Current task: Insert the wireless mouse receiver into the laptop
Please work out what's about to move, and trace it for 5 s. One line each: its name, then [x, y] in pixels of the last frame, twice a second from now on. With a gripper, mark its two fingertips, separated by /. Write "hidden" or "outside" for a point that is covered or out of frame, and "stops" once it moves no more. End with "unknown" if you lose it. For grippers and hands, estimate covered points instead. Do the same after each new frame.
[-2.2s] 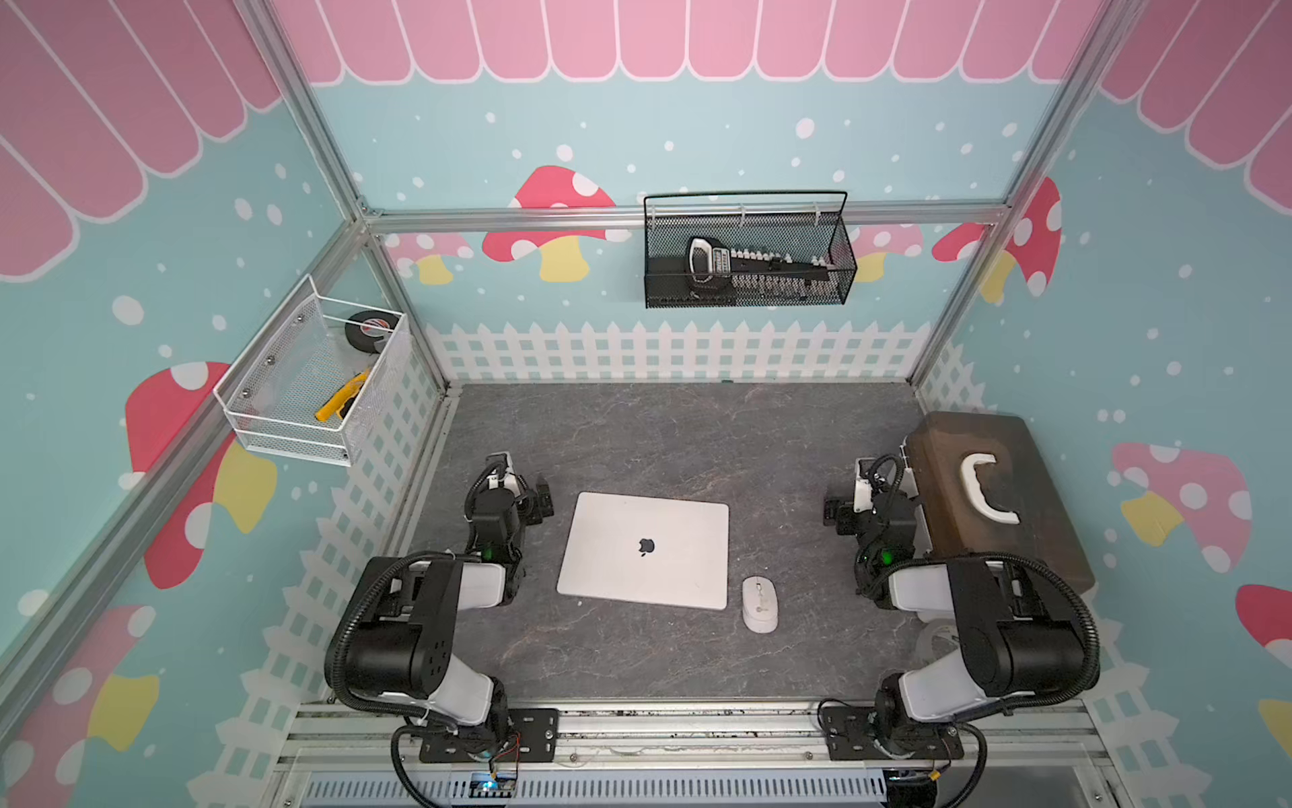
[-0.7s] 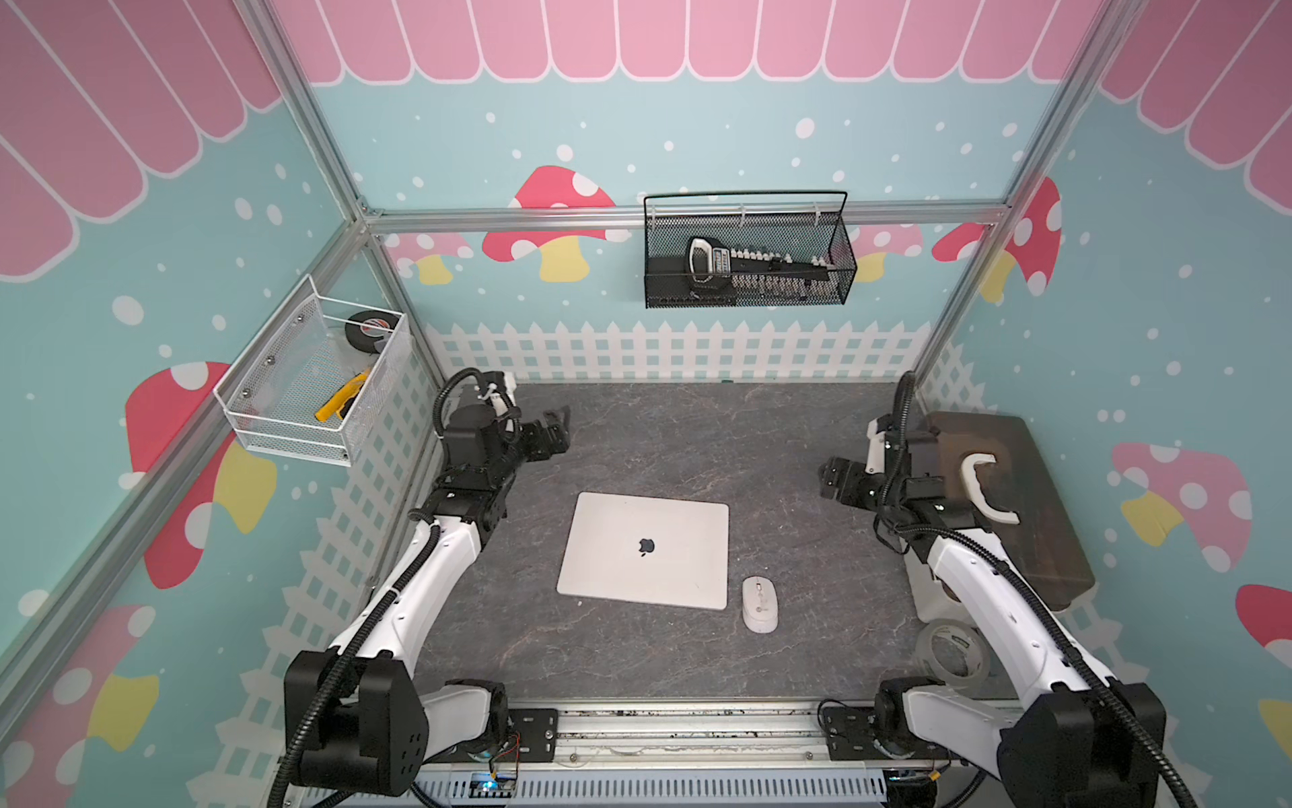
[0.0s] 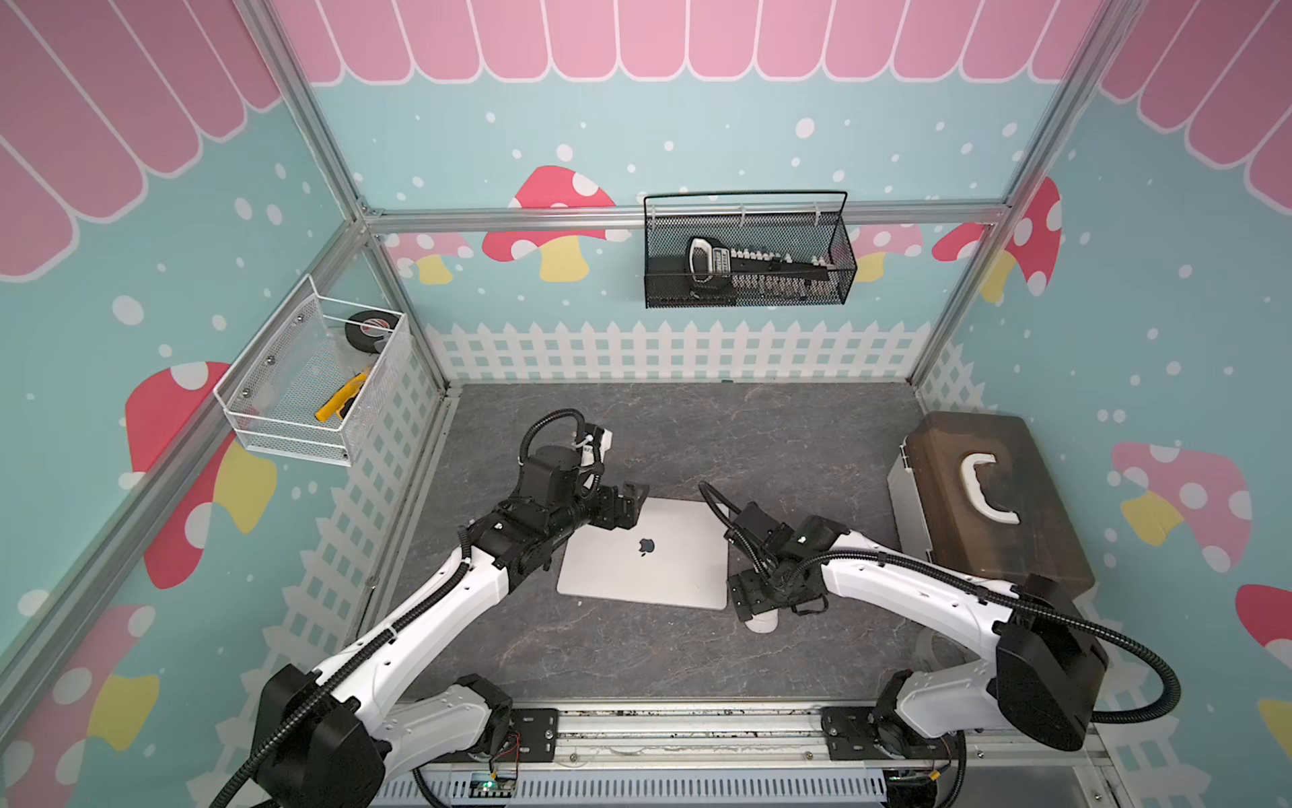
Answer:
white wireless mouse: [759, 604] [759, 604] hidden [743, 537] [739, 529] [733, 519] [730, 514] [727, 512] [718, 503] stops
white battery cover: [761, 624] [761, 624] hidden hidden hidden hidden hidden hidden [723, 511] stops
robot's left gripper: [601, 479]/[646, 489] [592, 477]/[637, 484] [608, 484]/[649, 493] [655, 479]/[687, 485] [690, 506]/[715, 493] [709, 518]/[731, 504] [724, 509]/[738, 498] [727, 508]/[735, 502] [713, 496]/[720, 490] stops
robot's right gripper: [740, 605]/[789, 590] [741, 624]/[782, 613] [743, 615]/[771, 609] [741, 574]/[766, 562] [733, 554]/[758, 539] [727, 537]/[753, 524] [721, 529]/[747, 515] [715, 528]/[752, 509] [728, 553]/[758, 519] [715, 535]/[739, 505] [708, 528]/[727, 506]

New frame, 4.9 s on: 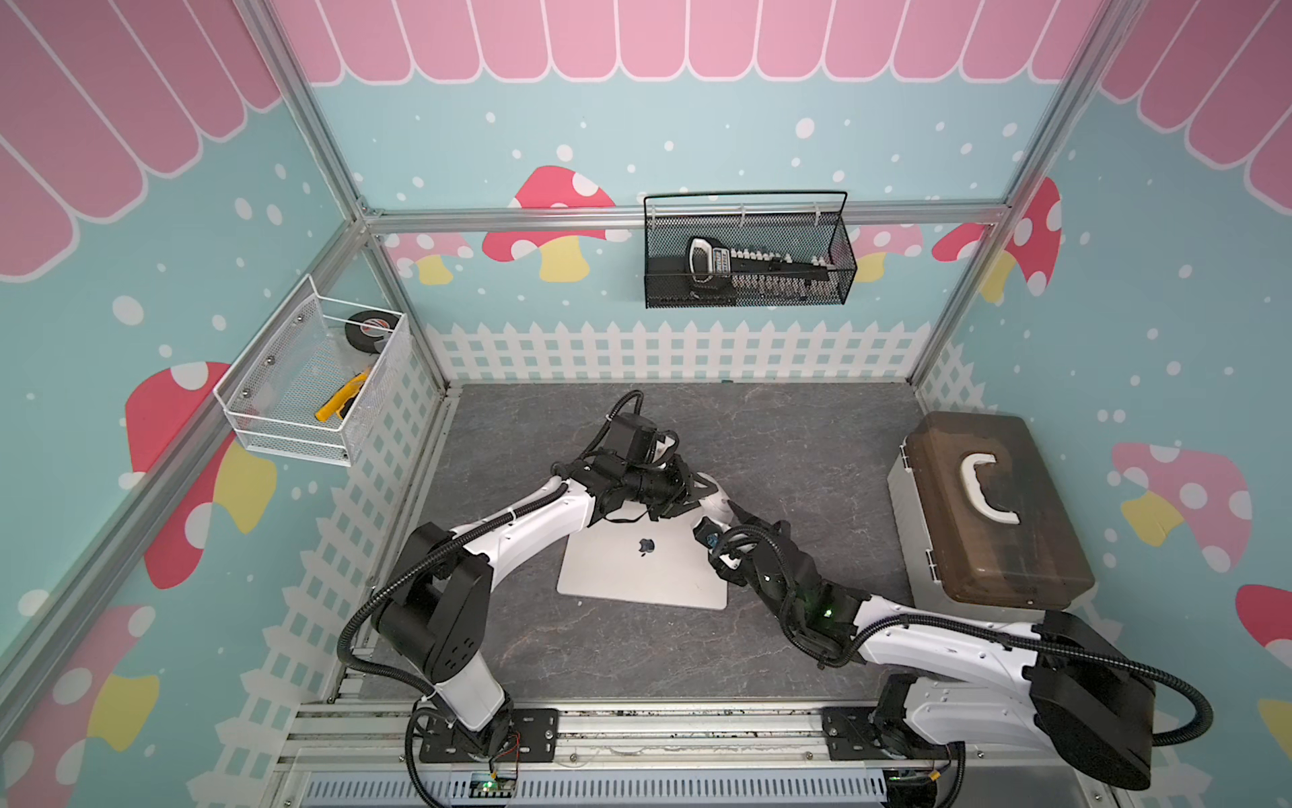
white wireless mouse: [713, 499] [711, 500] [724, 494] [750, 482] [731, 503] [713, 523] [711, 519] [709, 515] [709, 513] [712, 504] [717, 495]
robot's left gripper: [708, 498]/[714, 491] [709, 499]/[715, 492] [700, 504]/[727, 470] [638, 443]/[663, 426] [668, 512]/[690, 547] [675, 504]/[690, 527] [696, 504]/[701, 517] [703, 514]/[707, 524] [703, 518]/[704, 519] [705, 506]/[708, 507] [716, 504]/[719, 504]
robot's right gripper: [708, 530]/[728, 506] [710, 514]/[723, 501] [716, 514]/[726, 504] [752, 488]/[764, 483] [727, 506]/[732, 506] [726, 519]/[729, 519] [722, 515]/[725, 516] [722, 512]/[724, 512] [721, 510]/[724, 509] [727, 498]/[741, 494] [730, 496]/[744, 492]

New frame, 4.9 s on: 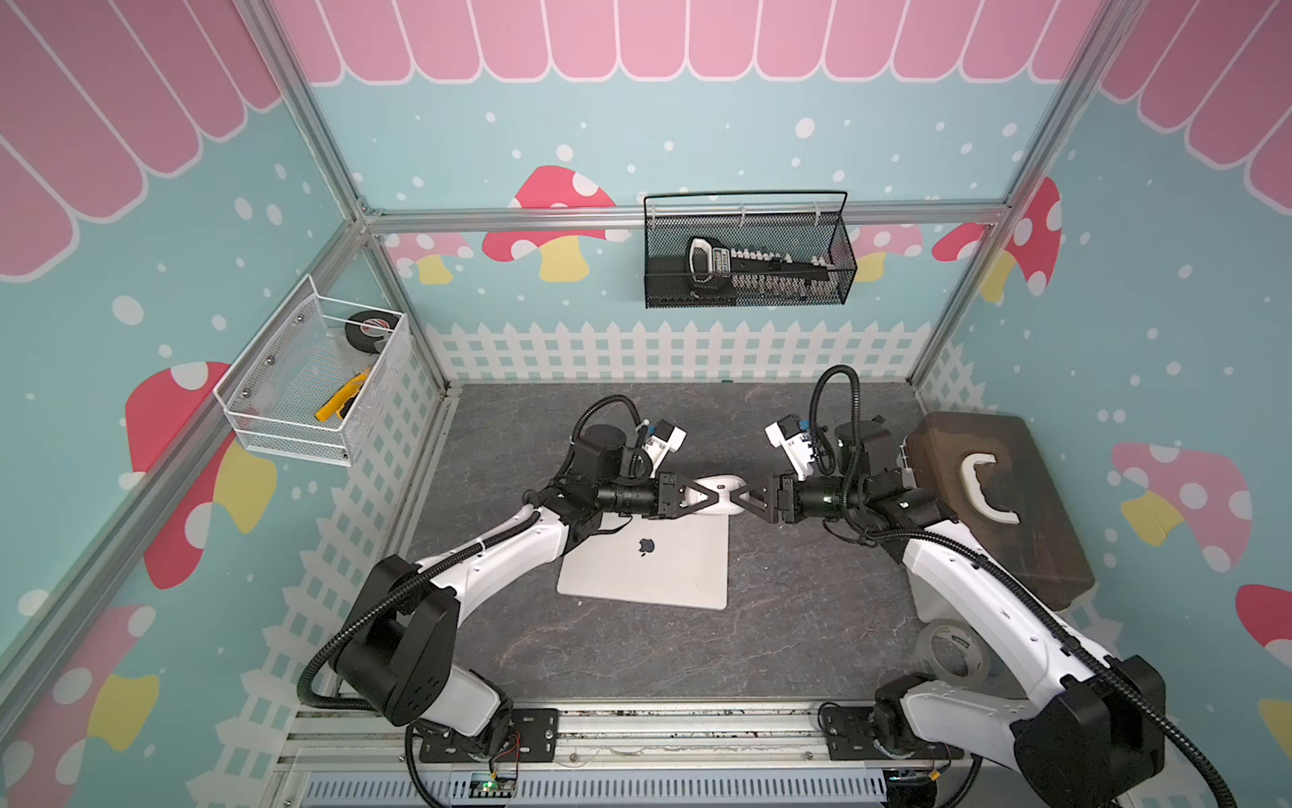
white wireless mouse: [717, 495] [720, 495] [723, 495] [727, 493] [719, 485] [709, 483] [690, 483] [701, 499] [705, 501] [707, 505] [705, 521]
white battery cover: [739, 497] [742, 496] [745, 495] [749, 493] [753, 487] [751, 489] hidden [810, 537] [814, 551] stops
tiny USB receiver: hidden hidden hidden hidden hidden [725, 477] [705, 477] [715, 495] [719, 497] [721, 501] [719, 517]
robot's left gripper: [712, 501]/[715, 500] [717, 504]/[721, 504] [716, 501]/[720, 500] [717, 498]/[721, 497] [711, 491]/[714, 490] [705, 487]/[708, 486] [682, 484]/[688, 484] [696, 501]/[701, 504] [698, 504]/[704, 507] [700, 509]/[705, 511] [702, 523]/[707, 525]
robot's right gripper: [731, 495]/[745, 491] [729, 500]/[741, 497] [731, 499]/[739, 497] [735, 496]/[744, 494] [747, 495]/[751, 495] [749, 497]/[749, 497] [776, 509]/[776, 509] [804, 541]/[805, 541] [808, 555]/[809, 555] [786, 541]/[802, 540] [782, 497]/[815, 501]

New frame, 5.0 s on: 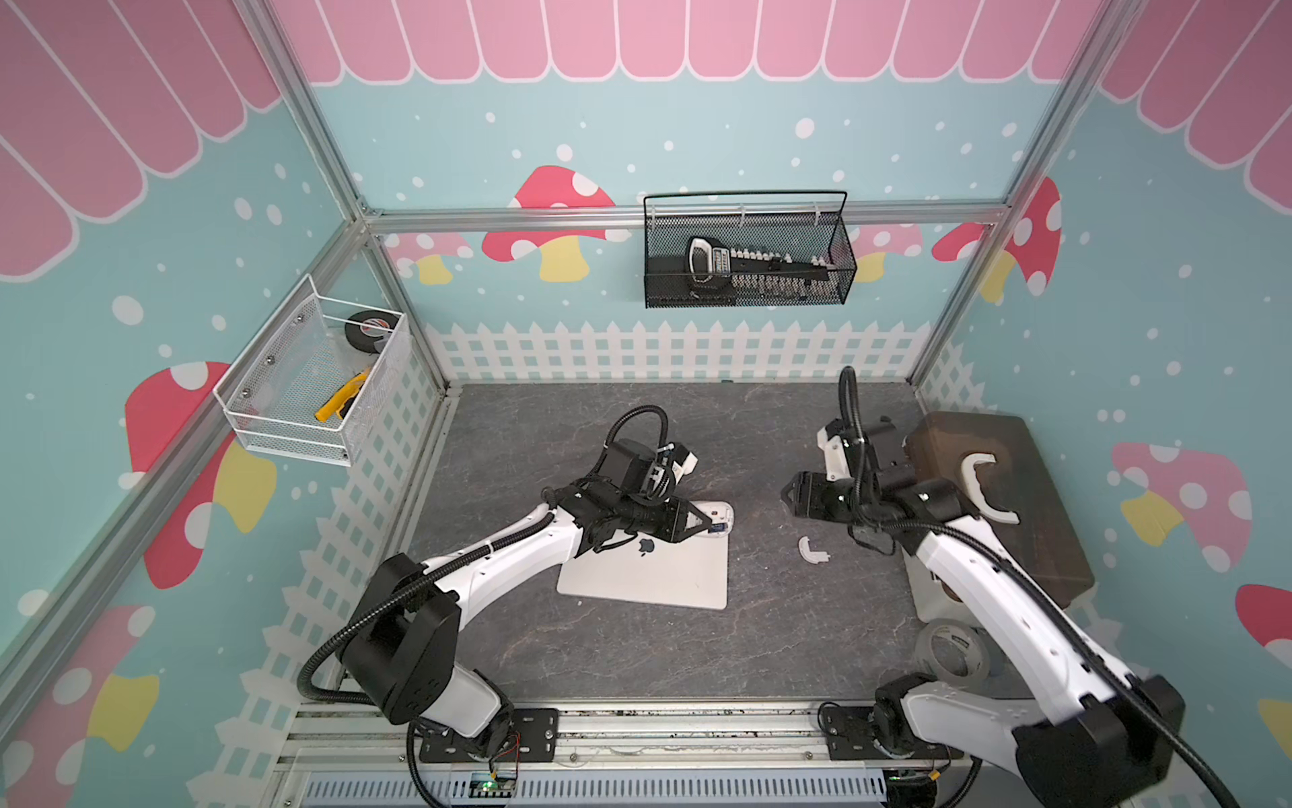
white wireless mouse: [705, 519] [710, 540] [705, 549] [701, 555] [701, 555] [701, 555] [701, 555] [701, 555] [701, 555] [701, 555] [716, 553]
tiny USB receiver: [719, 515] [724, 536] [719, 545] [715, 549] [715, 549] [715, 549] [715, 549] [715, 549] [726, 555] [753, 570] [753, 570]
robot's left gripper: [701, 522]/[707, 524] [709, 546]/[715, 545] [704, 556]/[710, 555] [700, 561]/[706, 560] [701, 560]/[707, 559] [700, 559]/[706, 558] [700, 561]/[706, 561] [699, 561]/[705, 560] [698, 560]/[704, 560] [699, 558]/[705, 557] [713, 553]/[719, 553]
robot's right gripper: [783, 494]/[815, 498] [747, 510]/[771, 519] [729, 523]/[746, 535] [719, 534]/[733, 546] [709, 539]/[723, 550] [708, 538]/[721, 549] [709, 543]/[721, 553] [710, 538]/[720, 550] [712, 537]/[721, 549] [712, 529]/[722, 536] [769, 503]/[797, 508]

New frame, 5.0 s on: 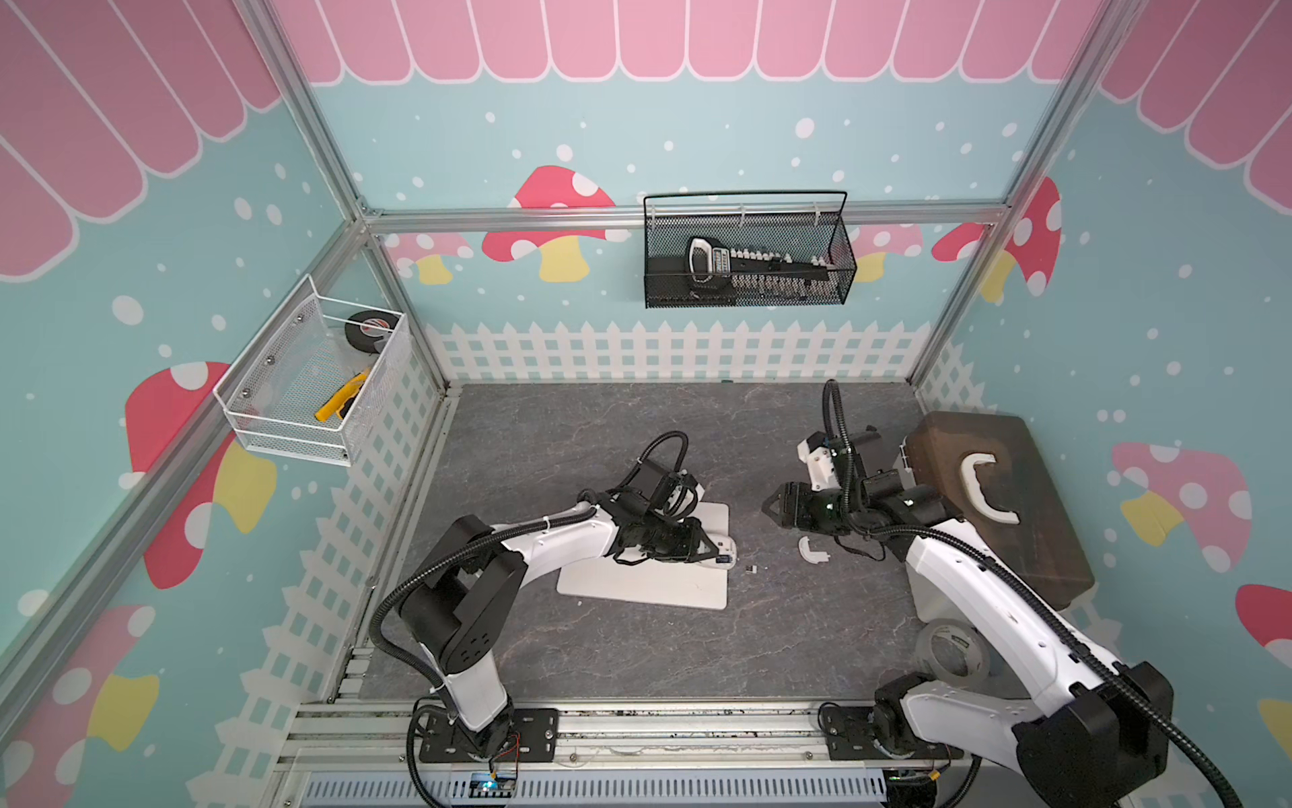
white wireless mouse: [711, 551] [785, 578] [810, 610] stops
robot's left gripper: [708, 554]/[714, 554] [778, 580]/[784, 582] [804, 612]/[811, 614] [801, 605]/[819, 610] [789, 594]/[825, 606] [735, 495]/[779, 503] [576, 494]/[619, 478] [565, 534]/[607, 517] stops
robot's right gripper: [764, 506]/[791, 511] [834, 468]/[866, 480] [839, 478]/[872, 491] [846, 481]/[879, 494] [848, 480]/[882, 492] [846, 462]/[877, 473] [751, 513]/[777, 516] [712, 540]/[741, 544] [704, 546]/[728, 551] [704, 544]/[717, 550] [695, 525]/[704, 530]

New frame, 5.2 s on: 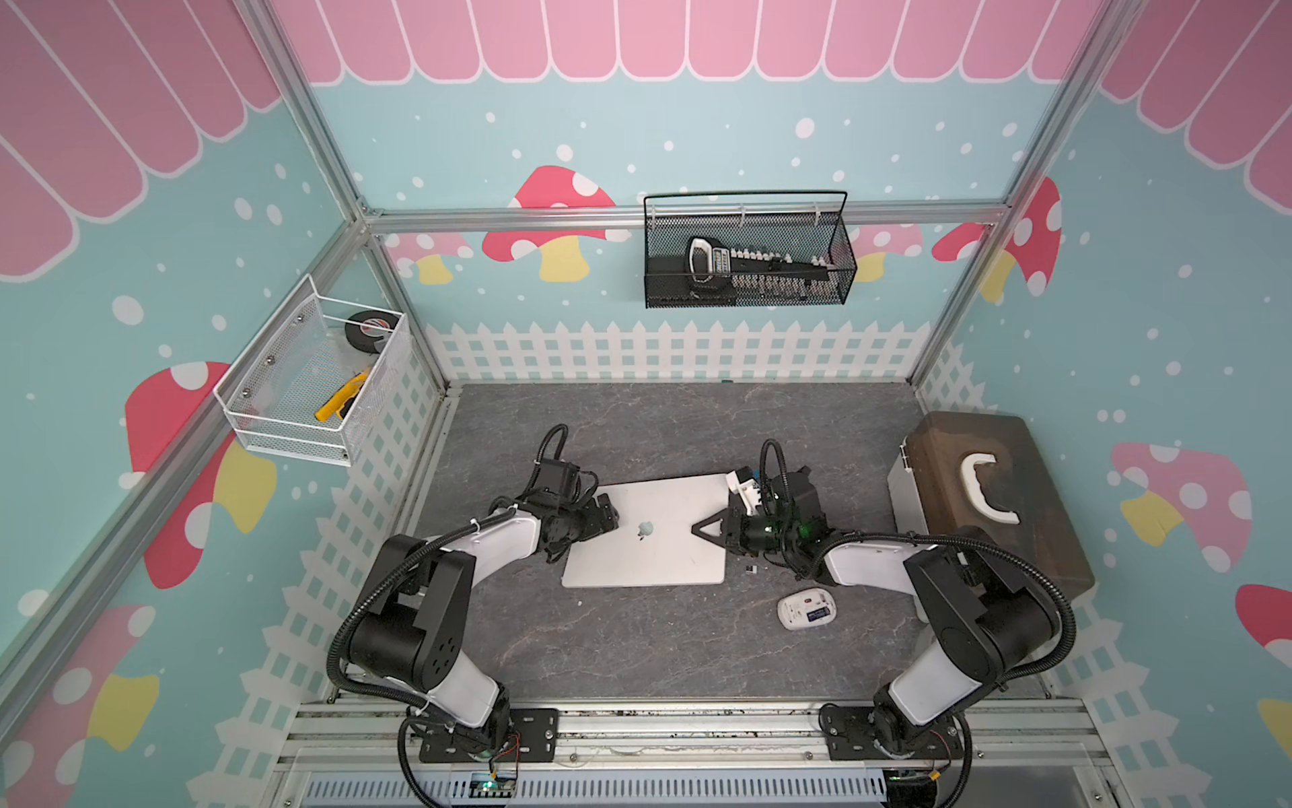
silver laptop: [648, 531] [659, 514] [671, 490] [659, 483] [647, 479] [640, 481] [636, 483] [637, 481] [633, 485] [628, 487] [622, 491]
robot's left gripper: [577, 534]/[617, 517] [568, 520]/[607, 498] [571, 539]/[591, 502] [603, 545]/[606, 505] [631, 531]/[628, 496] [644, 515]/[641, 494] [645, 507]/[644, 501] [645, 503]/[644, 499] [640, 508]/[640, 504] [631, 506]/[632, 503] [618, 512]/[620, 509]
robot's right gripper: [691, 528]/[697, 532] [692, 524]/[694, 525] [712, 491]/[715, 494] [694, 483]/[696, 486] [678, 488]/[680, 492] [673, 489]/[675, 492] [670, 491]/[672, 495] [665, 494]/[671, 504] [674, 516]/[692, 526] [726, 525]/[748, 514] [735, 580]/[754, 559]

